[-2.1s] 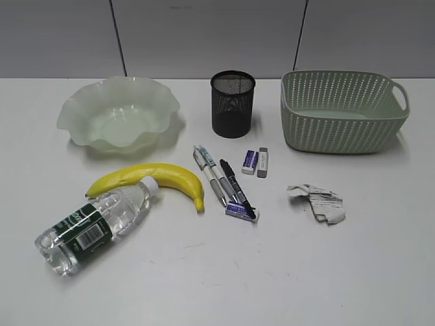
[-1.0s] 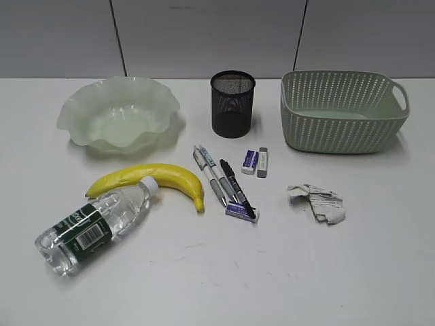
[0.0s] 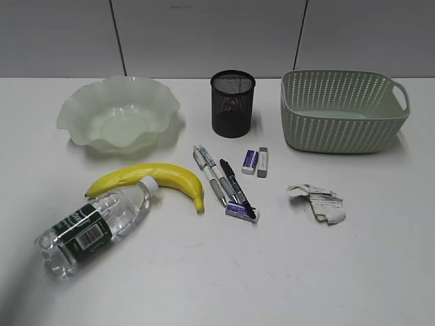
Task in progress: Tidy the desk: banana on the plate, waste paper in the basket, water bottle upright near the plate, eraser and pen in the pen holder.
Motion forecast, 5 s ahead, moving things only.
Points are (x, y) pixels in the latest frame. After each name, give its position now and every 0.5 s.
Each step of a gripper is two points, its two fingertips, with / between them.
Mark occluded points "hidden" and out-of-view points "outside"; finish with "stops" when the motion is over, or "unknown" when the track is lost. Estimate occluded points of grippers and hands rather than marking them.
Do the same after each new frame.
yellow banana: (150, 177) (150, 177) (150, 177) (150, 177) (152, 175) (154, 172) (156, 168) (166, 159) (190, 143) (199, 108) (163, 90)
robot's left gripper: outside (125, 102)/(139, 97) (171, 146)/(195, 136) (177, 181)/(203, 167) (185, 187)/(210, 173) (188, 190)/(207, 180) (192, 187)/(204, 181) (204, 181)/(216, 173) (229, 159)/(241, 150) (243, 130)/(256, 120) (178, 62)/(191, 56)

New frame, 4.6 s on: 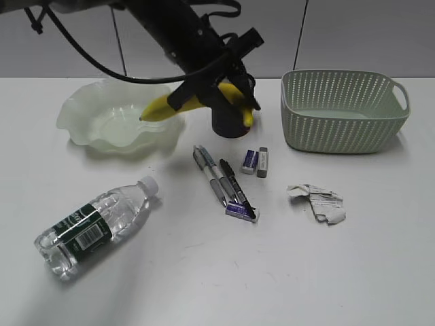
yellow banana: (200, 99) (154, 88) (109, 77) (115, 107) stops
robot's left gripper: (241, 118)/(254, 108) (156, 61)/(170, 56) (146, 105)/(158, 100) (146, 114)/(168, 105) (125, 37)/(150, 30) outside outside stops
robot's right gripper: outside outside outside outside outside outside outside outside outside (343, 151)/(374, 133) (309, 192)/(336, 178)

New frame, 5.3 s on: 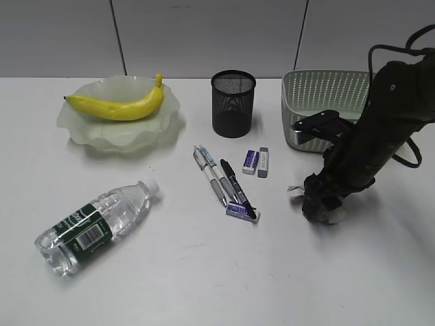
crumpled waste paper: (319, 203) (305, 188) (315, 46) (327, 88) (337, 120) stops
robot's left gripper: outside outside outside outside outside outside outside outside (70, 179)/(98, 192) (113, 180)/(138, 200) (115, 202)/(135, 220)
robot's right gripper: (310, 213)/(334, 198) (313, 208)/(325, 201) (317, 74)/(333, 69) (329, 96)/(350, 91) (338, 80)/(371, 73) (417, 132)/outside outside outside stops

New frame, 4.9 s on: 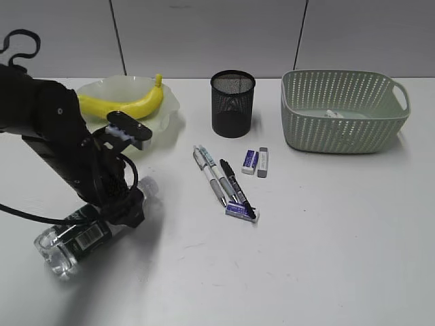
water bottle with green label: (96, 225) (90, 225) (91, 204) (92, 183) stops
robot's left gripper: (114, 201)/(136, 220) (110, 197)/(130, 214) (97, 164)/(120, 180) (79, 154)/(108, 163) (81, 161)/(110, 170) (72, 137)/(109, 148) outside/(22, 84) outside outside stops
robot's right gripper: outside outside outside outside outside outside outside outside outside outside (383, 107)/(413, 87)

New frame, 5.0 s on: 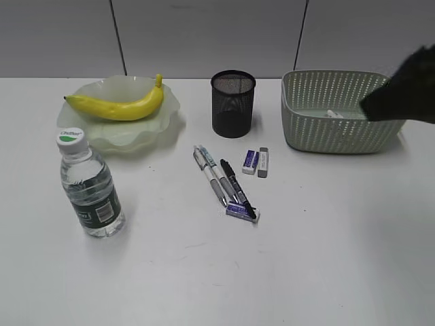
black pen: (237, 188) (237, 188) (237, 188) (237, 188) (236, 190) (217, 96) (216, 17) (234, 13) (239, 37) (237, 62) (237, 83)
white and grey pen: (210, 177) (210, 177) (210, 177) (210, 177) (194, 184) stops
light blue and grey pen: (218, 174) (218, 174) (218, 174) (218, 174) (203, 180) stops
robot's right gripper: (368, 108)/(397, 86) (261, 139)/(285, 124) (238, 189)/(259, 176) (237, 203)/(254, 192) (243, 199)/(246, 197) (230, 139)/(234, 137) (223, 24)/(228, 22) (238, 20)/(242, 19) (239, 55)/(243, 54) (233, 82)/(240, 81) (228, 54)/(249, 51)

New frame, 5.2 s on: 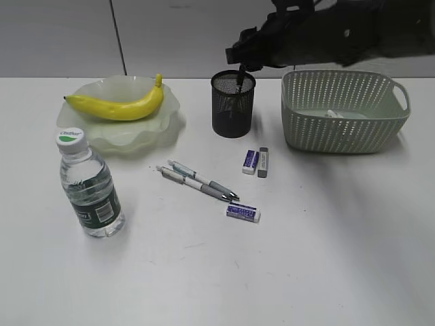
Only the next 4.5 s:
robot's left gripper: outside outside outside outside outside (149, 143)/(176, 121) (224, 159)/(247, 139) (227, 180)/(238, 159) (218, 160)/(225, 148) (217, 174)/(224, 162)
robot's right gripper: (237, 53)/(260, 48) (335, 85)/(363, 73) outside outside stops

